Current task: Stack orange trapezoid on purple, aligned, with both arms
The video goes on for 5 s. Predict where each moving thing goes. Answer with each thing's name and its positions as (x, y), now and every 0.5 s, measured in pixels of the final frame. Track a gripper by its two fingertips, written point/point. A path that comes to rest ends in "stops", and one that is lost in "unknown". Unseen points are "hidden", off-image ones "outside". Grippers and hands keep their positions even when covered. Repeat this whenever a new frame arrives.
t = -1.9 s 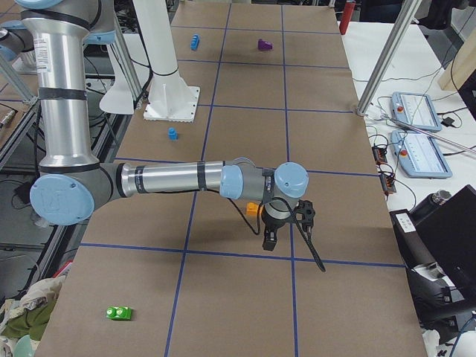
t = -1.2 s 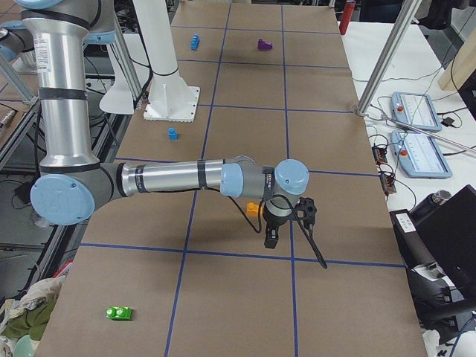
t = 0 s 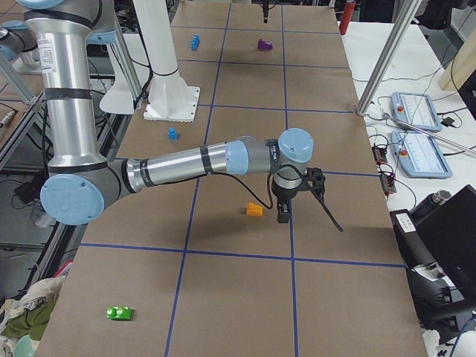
purple trapezoid block: (265, 45) (265, 45) (265, 45) (265, 46) (266, 45) (268, 50) (271, 71) (274, 92) (275, 102) (274, 104) (273, 106)
robot's left gripper: (264, 20)/(264, 26) (261, 34)/(262, 42) (263, 41)/(263, 49) (261, 47)/(261, 52) (262, 47)/(261, 50) (266, 52)/(264, 55) (268, 72)/(264, 74) (272, 97)/(268, 100) (274, 103)/(269, 106) (271, 105)/(267, 108) (275, 102)/(266, 109)
robot's right gripper: (278, 196)/(280, 220) (279, 193)/(280, 218) (279, 191)/(280, 216) (279, 191)/(280, 215) (280, 190)/(280, 214) (281, 189)/(281, 213) (282, 188)/(283, 212) (281, 185)/(281, 209) stops

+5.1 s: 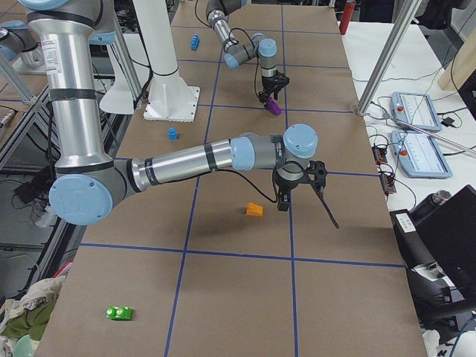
orange trapezoid block: (254, 210) (254, 210) (254, 210) (254, 210) (254, 210) (254, 210) (254, 209) (259, 203) (279, 159) (294, 119) (285, 109)
robot's left gripper: (276, 101)/(266, 109) (284, 88)/(274, 96) (284, 70)/(275, 78) (284, 69)/(275, 77) (284, 69)/(275, 77) (284, 69)/(275, 77) (284, 69)/(275, 77) (284, 63)/(275, 71) (285, 48)/(278, 57) (279, 27)/(274, 36) (277, 10)/(272, 18)
robot's right gripper: (281, 182)/(281, 206) (277, 183)/(277, 206) (262, 191)/(261, 212) (255, 197)/(253, 216) (256, 198)/(255, 217) (254, 200)/(254, 217) (252, 205)/(252, 215) (258, 198)/(257, 205) (284, 152)/(283, 158) (293, 101)/(290, 105) (280, 89)/(276, 92)

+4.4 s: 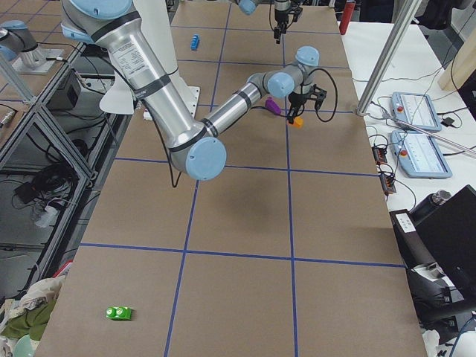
orange trapezoid block: (296, 121) (287, 111) (278, 101) (271, 93) (271, 95) stops
robot's left gripper: (281, 33)/(276, 42) (277, 11)/(272, 20) stops
robot's right gripper: (294, 110)/(291, 115) (283, 89)/(279, 92) (272, 92)/(267, 94) (271, 92)/(266, 94) (272, 94)/(267, 96) (271, 96)/(266, 98) stops

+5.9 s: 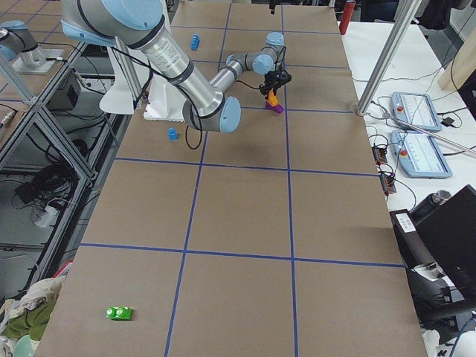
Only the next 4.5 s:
robot's left gripper: (276, 8)/(271, 17) (276, 8)/(271, 17) (275, 8)/(269, 16) outside/(268, 6) outside outside/(262, 3) stops
robot's right gripper: (273, 97)/(267, 100) (280, 84)/(268, 92) (282, 69)/(271, 79) (286, 104)/(282, 118) (288, 153)/(290, 172) (272, 198)/(274, 221) (258, 222)/(258, 247) stops

